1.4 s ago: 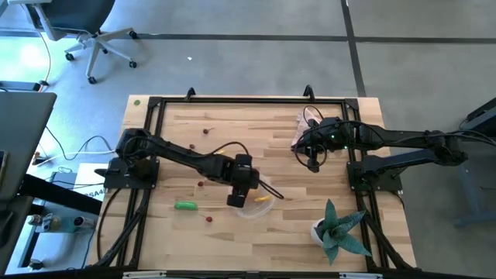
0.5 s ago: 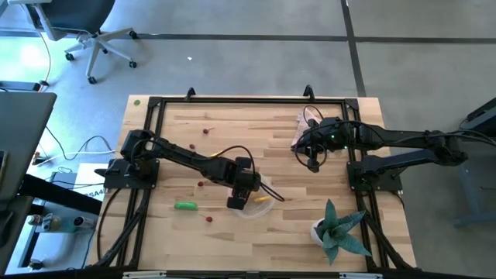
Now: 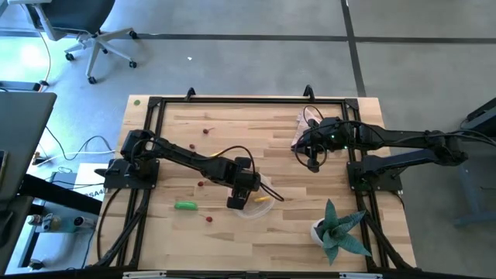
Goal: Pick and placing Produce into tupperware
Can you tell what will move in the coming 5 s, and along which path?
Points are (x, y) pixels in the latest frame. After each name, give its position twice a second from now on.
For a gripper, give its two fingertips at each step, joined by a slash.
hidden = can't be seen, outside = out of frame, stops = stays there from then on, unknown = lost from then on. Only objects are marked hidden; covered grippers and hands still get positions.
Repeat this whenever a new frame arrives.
robot's left gripper: (248, 182)/(247, 190) (248, 182)/(247, 190) (248, 183)/(246, 190) (248, 183)/(247, 190) (248, 183)/(247, 191) (248, 182)/(246, 192) (247, 181)/(246, 191) (226, 155)/(229, 164) (217, 146)/(221, 153) stops

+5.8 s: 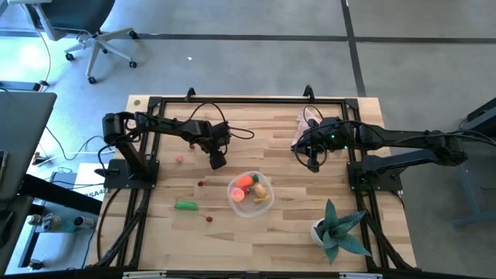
robot's left gripper: (217, 149)/(220, 156) (217, 149)/(220, 156) (217, 150)/(219, 155) (219, 151)/(220, 153) (219, 152)/(220, 153) (220, 152)/(220, 153) (232, 154)/(232, 155) (247, 176)/(247, 177) (252, 184)/(252, 185) stops

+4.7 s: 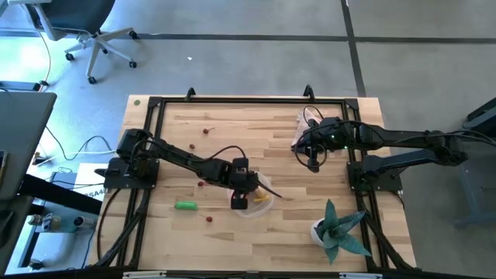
robot's left gripper: (251, 186)/(251, 187) (250, 184)/(250, 188) (247, 177)/(248, 181) (227, 145)/(228, 149) (210, 126)/(212, 128) (204, 118)/(206, 121) (204, 121)/(207, 127) (203, 122)/(206, 128) (203, 124)/(206, 131) (204, 127)/(206, 133) (205, 129)/(207, 135)

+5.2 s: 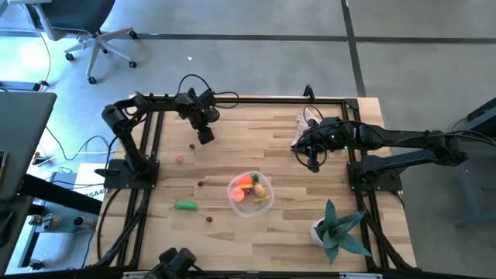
robot's left gripper: (205, 129)/(208, 135) (206, 127)/(208, 133) (205, 129)/(207, 132) (204, 128)/(207, 133) (202, 128)/(205, 134) (200, 127)/(204, 132) (201, 128)/(203, 131) (201, 128)/(203, 131) (207, 129)/(209, 132) (226, 144)/(227, 149) (247, 174)/(247, 180)

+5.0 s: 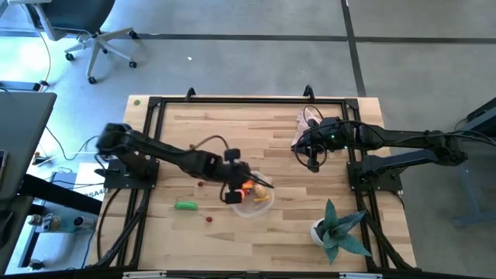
robot's left gripper: (247, 174)/(247, 180) (248, 184)/(248, 189) (246, 184)/(246, 189) (246, 184)/(246, 189) (245, 180)/(245, 190) (244, 182)/(244, 190) (236, 177)/(236, 184) (213, 152)/(216, 159) (200, 144)/(206, 148) (196, 145)/(203, 144) (188, 144)/(194, 141)

